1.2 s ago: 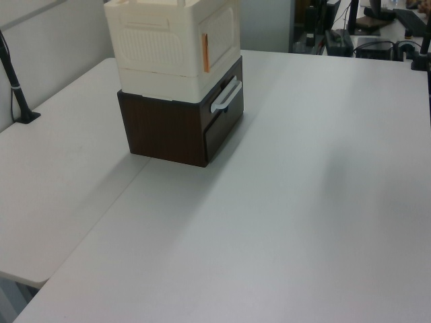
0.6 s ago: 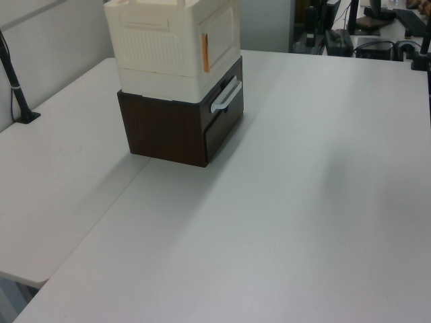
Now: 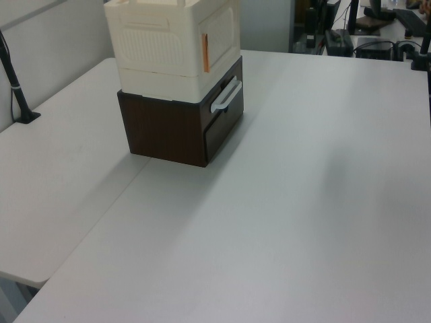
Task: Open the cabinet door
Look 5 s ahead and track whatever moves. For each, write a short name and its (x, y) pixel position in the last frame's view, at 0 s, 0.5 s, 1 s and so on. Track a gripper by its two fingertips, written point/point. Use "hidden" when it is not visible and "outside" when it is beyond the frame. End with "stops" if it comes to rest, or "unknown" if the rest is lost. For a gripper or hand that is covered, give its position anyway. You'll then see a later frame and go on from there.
cream cabinet door with orange handle: (218, 37) (218, 37) (218, 37) (218, 37) (218, 37) (218, 37) (218, 37) (218, 37) (219, 37) (225, 38) (237, 38)
gripper: (318, 35)/(311, 48) (306, 35)/(299, 47) (276, 36)/(265, 47) (247, 33)/(233, 43) (227, 39)/(215, 50) (220, 38)/(208, 52) (213, 42)/(204, 52) (210, 46)/(205, 50) (208, 50)/(206, 52) (217, 51)/(215, 54) (259, 61)/(250, 71)

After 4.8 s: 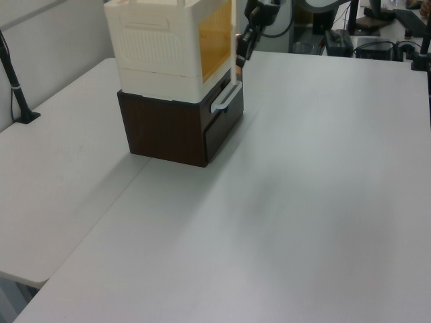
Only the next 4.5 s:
cream cabinet door with orange handle: (234, 38) (242, 38) (245, 37) (246, 37) (248, 37) (264, 32) (279, 20) (281, 22) stops
gripper: (246, 59)/(240, 66) (284, 46)/(275, 62) (275, 14)/(265, 28) outside/(232, 10) (238, 16)/(229, 30) (268, 23)/(260, 38) (284, 33)/(278, 48) (301, 42)/(294, 55) (313, 43)/(305, 55) (315, 41)/(307, 54)

